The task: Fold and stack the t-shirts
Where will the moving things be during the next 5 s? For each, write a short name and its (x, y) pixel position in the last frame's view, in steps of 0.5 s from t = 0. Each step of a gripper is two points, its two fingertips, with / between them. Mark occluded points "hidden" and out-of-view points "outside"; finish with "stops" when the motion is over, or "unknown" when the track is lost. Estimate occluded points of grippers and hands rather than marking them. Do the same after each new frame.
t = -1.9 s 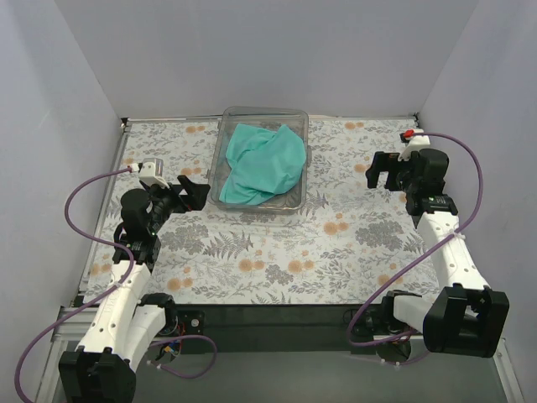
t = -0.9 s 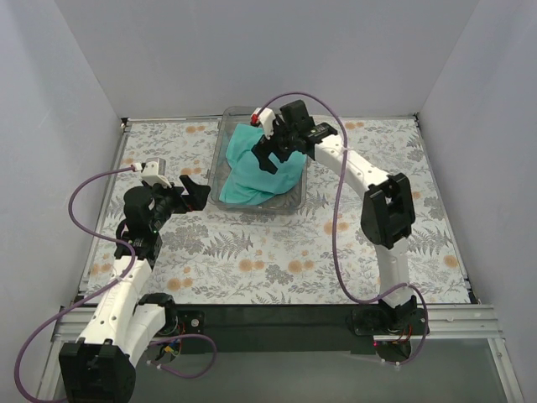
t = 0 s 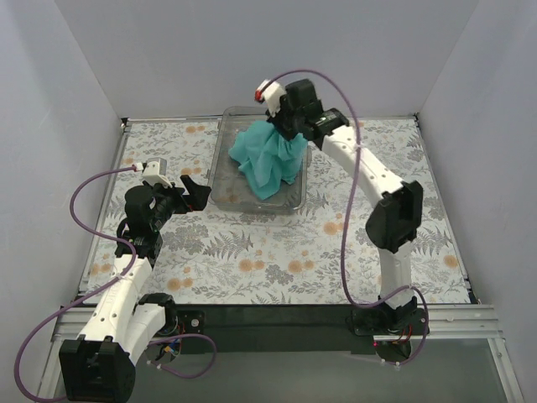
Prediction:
teal t-shirt: (268, 157) (342, 144) (362, 171) (355, 201) (353, 207) (350, 205) (346, 203) stops
clear plastic bin: (260, 160) (260, 160) (260, 160) (260, 160) (260, 160) (260, 160) (260, 160) (260, 160) (260, 161) (260, 161) (246, 167)
robot's left gripper: (183, 189)/(210, 187) (183, 189)/(210, 187) (184, 188)/(210, 187) (186, 190)/(212, 188) (191, 193)/(216, 191) (194, 195)/(218, 193) (195, 194)/(218, 192) (201, 187)/(224, 182) (237, 187)/(260, 189) (281, 205)/(301, 219) (272, 209)/(287, 225)
robot's right gripper: (279, 128)/(280, 126) (376, 30)/(379, 29) (352, 137)/(354, 135) (354, 171)/(360, 167) (334, 188)/(335, 187) (332, 145)/(333, 144) (348, 179)/(350, 177) (355, 194)/(376, 179) (352, 199)/(371, 183) stops

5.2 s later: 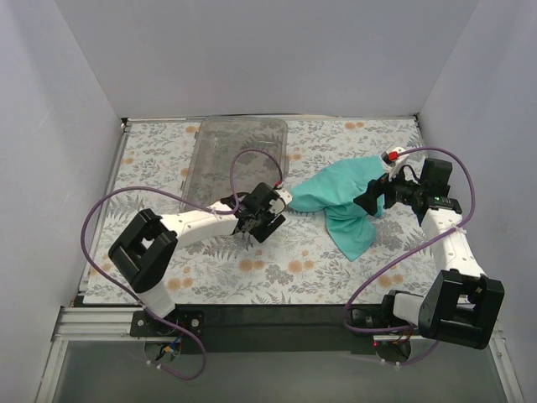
teal t-shirt: (344, 200) (343, 201) (343, 201) (343, 201) (343, 201) (343, 201) (343, 201) (344, 205) (345, 215) (347, 225) (346, 225)
clear plastic bin: (237, 170) (205, 171) (205, 171) (193, 168) (168, 163) (161, 160) (153, 158) (149, 156) stops
robot's left gripper: (248, 217)/(262, 232) (235, 199)/(258, 215) (244, 185)/(270, 188) (235, 190)/(241, 191) (205, 184)/(211, 185) (190, 178)/(195, 179) (178, 175)/(193, 178) (175, 161)/(198, 161) (206, 197)/(228, 201) (229, 205)/(245, 212) (281, 217)/(297, 220)
robot's right gripper: (354, 198)/(373, 183) (355, 198)/(373, 183) (356, 198)/(374, 184) (358, 197)/(377, 183) (359, 197)/(377, 183) (359, 198)/(377, 185) (360, 199)/(378, 186) (361, 202)/(378, 188) (350, 194)/(351, 193) (364, 259)/(364, 257) (361, 259)/(361, 257)

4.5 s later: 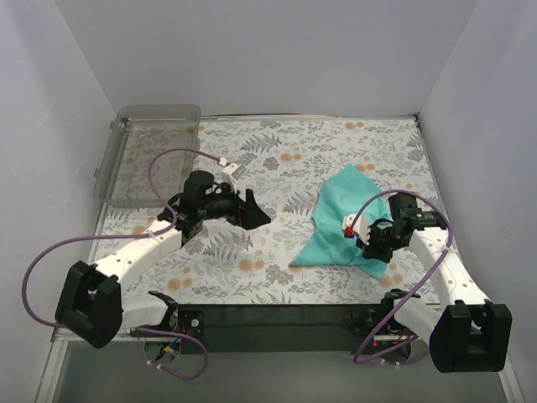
teal t-shirt: (347, 225) (346, 225) (345, 225) (343, 226) (333, 223) (317, 218) (302, 205) (290, 191) (294, 183) (298, 176) (302, 169)
robot's left gripper: (255, 211)/(271, 218) (290, 225)/(307, 225) (308, 210)/(323, 208) (316, 216)/(319, 215) (293, 183)/(296, 184) (271, 188)/(274, 189) (261, 173)/(264, 174) (252, 126)/(255, 127) (216, 78)/(221, 79) (254, 78)/(258, 79) (250, 55)/(254, 56)
robot's right gripper: (364, 257)/(364, 255) (358, 259)/(358, 257) (358, 262)/(358, 259) (359, 245)/(363, 229) (364, 192)/(380, 183) (339, 182)/(351, 178) (335, 190)/(337, 189) (346, 140)/(348, 138) (390, 70)/(393, 68) (373, 64)/(375, 62) (391, 36)/(394, 34)

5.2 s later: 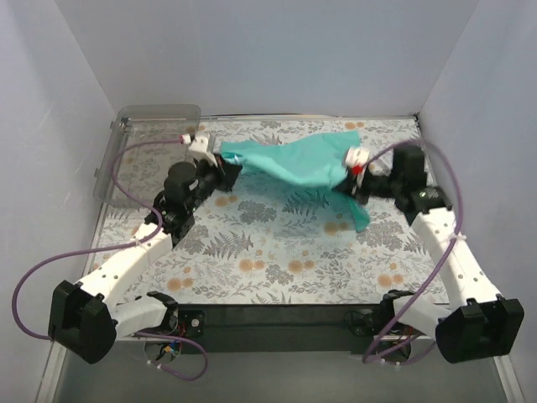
teal t-shirt: (304, 166) (301, 210) (300, 236) (300, 236) (300, 236) (300, 236) (300, 236) (299, 233) (299, 226) (296, 180) (291, 169)
robot's left gripper: (240, 164)/(243, 165) (227, 232)/(243, 230) (217, 205)/(242, 202) (211, 192)/(234, 186) (213, 181)/(234, 176) (215, 170)/(227, 168) (221, 170)/(225, 170) (223, 168)/(225, 168) (223, 158)/(226, 157) (219, 131)/(222, 131) (170, 64)/(174, 64)
robot's right gripper: (331, 188)/(331, 186) (321, 254)/(320, 230) (334, 184)/(351, 171) (346, 158)/(362, 154) (351, 156)/(366, 154) (348, 157)/(361, 156) (348, 155)/(360, 154) (348, 160)/(355, 159) (355, 157)/(356, 157) (370, 136)/(371, 136) (419, 80)/(422, 78)

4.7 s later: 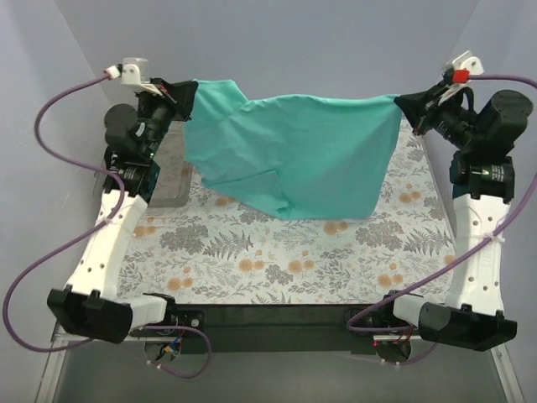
teal t-shirt: (294, 151) (289, 182) (285, 212) (286, 216) (288, 212) (290, 210) (290, 211) (290, 212) (290, 215) (290, 218) (290, 220)
robot's left gripper: (193, 81)/(196, 81) (110, 60)/(115, 61) (140, 62)/(144, 62) (221, 127)/(224, 127) (231, 122)/(234, 121) (234, 125)/(237, 125) (234, 135)/(237, 135) (230, 136)/(233, 136) (228, 141)/(231, 141) (226, 146)/(229, 146) (223, 153)/(226, 153)
robot's right gripper: (396, 96)/(398, 95) (493, 73)/(500, 70) (435, 98)/(439, 96) (375, 164)/(377, 163) (375, 152)/(377, 152) (375, 143)/(376, 143) (374, 150)/(375, 150) (375, 155)/(376, 155) (375, 155)/(376, 155) (378, 157)/(380, 157) (378, 160)/(379, 160)

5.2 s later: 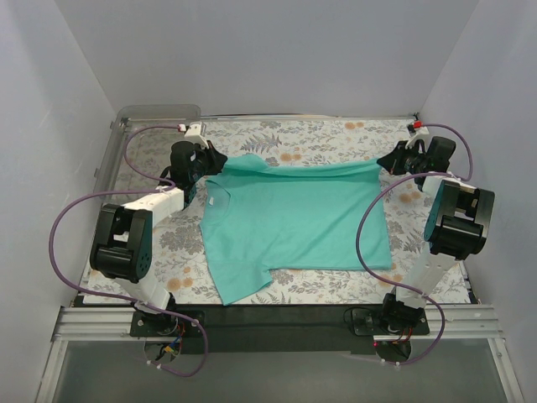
robot's left gripper: (224, 157)/(226, 157) (223, 161)/(226, 161) (223, 165)/(226, 164) (226, 170)/(228, 170) (228, 179)/(230, 179) (228, 179)/(230, 179) (227, 179)/(230, 179) (221, 186)/(236, 187) (235, 181)/(247, 181) (256, 199)/(263, 199) (257, 199)/(269, 201)
robot's right gripper: (378, 160)/(380, 160) (379, 163)/(380, 162) (379, 163)/(381, 163) (377, 167)/(381, 167) (381, 165)/(392, 163) (377, 175)/(387, 173) (376, 177)/(386, 176) (376, 177)/(386, 176) (375, 177)/(385, 176) (374, 178)/(384, 177) (373, 181)/(383, 180)

